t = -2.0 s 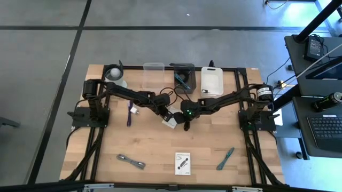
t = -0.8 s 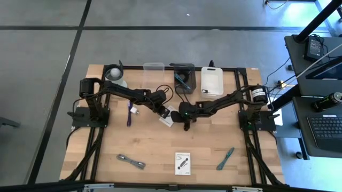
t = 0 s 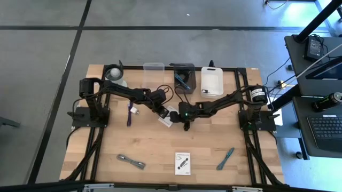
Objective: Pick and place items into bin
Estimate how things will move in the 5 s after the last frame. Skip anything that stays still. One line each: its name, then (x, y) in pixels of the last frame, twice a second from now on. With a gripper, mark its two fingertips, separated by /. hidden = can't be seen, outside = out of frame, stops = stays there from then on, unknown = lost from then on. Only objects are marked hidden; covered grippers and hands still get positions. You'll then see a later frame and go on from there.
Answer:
white product box: (168, 116) (168, 116) (168, 124) (168, 125) (168, 124) (168, 123) (169, 121) (170, 120) (170, 112) (167, 87) (161, 74)
robot's left gripper: (164, 115)/(164, 115) (162, 118)/(162, 118) (162, 122)/(162, 122) (162, 122)/(162, 122) (162, 121)/(162, 121) (163, 120)/(163, 120) (166, 119)/(166, 119) (164, 119)/(166, 120) (159, 109)/(160, 111) (149, 104)/(150, 106) (144, 101)/(145, 103)
robot's right gripper: (170, 119)/(175, 119) (168, 115)/(173, 115) (166, 115)/(170, 115) (168, 116)/(173, 116) (172, 114)/(176, 114) (174, 121)/(178, 121) (171, 119)/(175, 119) (172, 119)/(173, 119) (172, 114)/(172, 114) (172, 83)/(173, 82) (156, 71)/(157, 71)

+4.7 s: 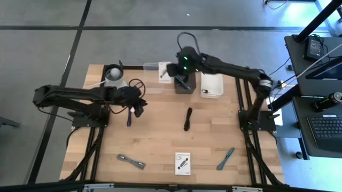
white product box: (166, 73) (157, 74) (152, 76) (152, 78) (151, 80) stops
robot's left gripper: (146, 102)/(147, 104) (142, 102)/(143, 104) (140, 102)/(141, 104) (140, 101)/(141, 103) (140, 100)/(141, 102) (142, 97)/(143, 99) (145, 95)/(146, 97) (137, 99)/(137, 99) (129, 110)/(132, 111) (126, 117)/(131, 118) (126, 123)/(128, 123)
robot's right gripper: (167, 72)/(168, 72) (153, 72)/(154, 72) (154, 73)/(156, 73) (155, 74)/(158, 74) (156, 65)/(159, 65) (180, 83)/(183, 80) (196, 110)/(198, 108) (209, 122)/(210, 121) stops

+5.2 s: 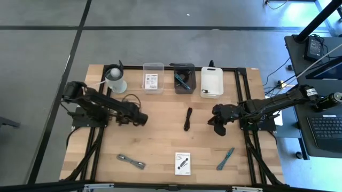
purple bundled cable: hidden hidden hidden (193, 97) (193, 86) (193, 78) hidden hidden (182, 79) stops
robot's left gripper: (120, 121)/(121, 121) (150, 99)/(150, 99) (183, 100)/(183, 100) (190, 103)/(191, 103) (188, 99)/(189, 101) (165, 89)/(166, 93) (148, 79)/(149, 81) (143, 75)/(144, 77) (143, 70)/(144, 72) (146, 77)/(147, 78) (149, 86)/(149, 86)
robot's right gripper: (208, 124)/(208, 122) (198, 110)/(198, 108) (194, 98)/(193, 92) (183, 100)/(183, 93) (184, 94)/(184, 94) (183, 77)/(183, 77) (181, 69)/(181, 69) (180, 76)/(181, 76) (181, 71)/(184, 69) (182, 73)/(183, 72) (199, 96)/(199, 96)

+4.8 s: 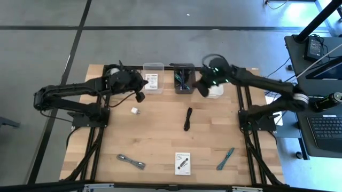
teal bundled cable: (225, 159) (225, 159) (225, 159) (225, 159) (225, 159) (219, 150) (205, 128) (187, 96) (181, 67) (185, 76) (186, 78)
robot's left gripper: (148, 82)/(148, 82) (149, 90)/(149, 90) (148, 94)/(148, 94) (146, 97)/(146, 97) (147, 98)/(147, 98) (147, 99)/(147, 99) (147, 98)/(147, 99) (147, 98)/(147, 98) (149, 90)/(149, 90) (148, 86)/(148, 86) (148, 87)/(148, 87)
robot's right gripper: (191, 86)/(191, 86) (209, 111)/(209, 111) (227, 137)/(227, 137) (228, 150)/(227, 148) (231, 161)/(226, 155) (225, 157)/(224, 156) (204, 135)/(204, 134) (186, 88)/(187, 88) (181, 67)/(182, 67) (184, 75)/(185, 74) (183, 76)/(187, 74)

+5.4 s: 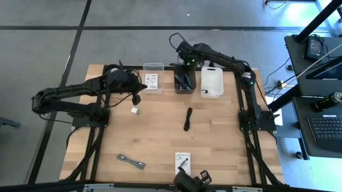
black bundled cable: (188, 119) (188, 119) (188, 119) (188, 120) (188, 120) (184, 105) (178, 74) (183, 78) (184, 79) stops
robot's left gripper: (147, 87)/(147, 87) (141, 91)/(141, 91) (140, 97)/(140, 97) (141, 99)/(141, 99) (141, 99)/(141, 99) (141, 98)/(141, 98) (140, 94)/(140, 94) (139, 88)/(139, 88) (139, 88)/(139, 88) (141, 93)/(141, 93) (151, 111)/(151, 111)
robot's right gripper: (184, 73)/(187, 71) (184, 75)/(187, 73) (188, 103)/(193, 101) (187, 113)/(191, 113) (188, 119)/(192, 118) (178, 107)/(179, 106) (177, 67)/(178, 67) (181, 75)/(183, 75) (180, 76)/(184, 74) (187, 80)/(191, 77) (199, 113)/(201, 112)

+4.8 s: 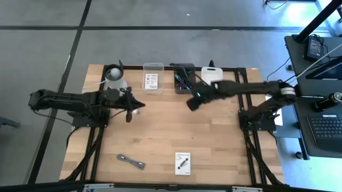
white product box: (183, 164) (183, 164) (183, 164) (183, 164) (183, 164) (184, 163) (183, 161) (184, 157) (183, 145) (170, 108) (157, 81)
robot's left gripper: (145, 105)/(145, 105) (163, 120)/(163, 120) (176, 146)/(176, 146) (175, 157)/(175, 157) (175, 161)/(177, 163) (175, 160)/(177, 162) (175, 160)/(176, 161) (175, 159)/(177, 160) (169, 138)/(170, 139) (154, 119)/(154, 119) (146, 113)/(146, 113)
robot's right gripper: (194, 101)/(196, 99) (205, 128)/(205, 128) (208, 146)/(209, 145) (195, 157)/(195, 157) (192, 160)/(194, 158) (190, 164)/(193, 161) (186, 163)/(189, 161) (185, 161)/(185, 160) (186, 147)/(186, 147) (172, 107)/(173, 106) (156, 76)/(156, 76)

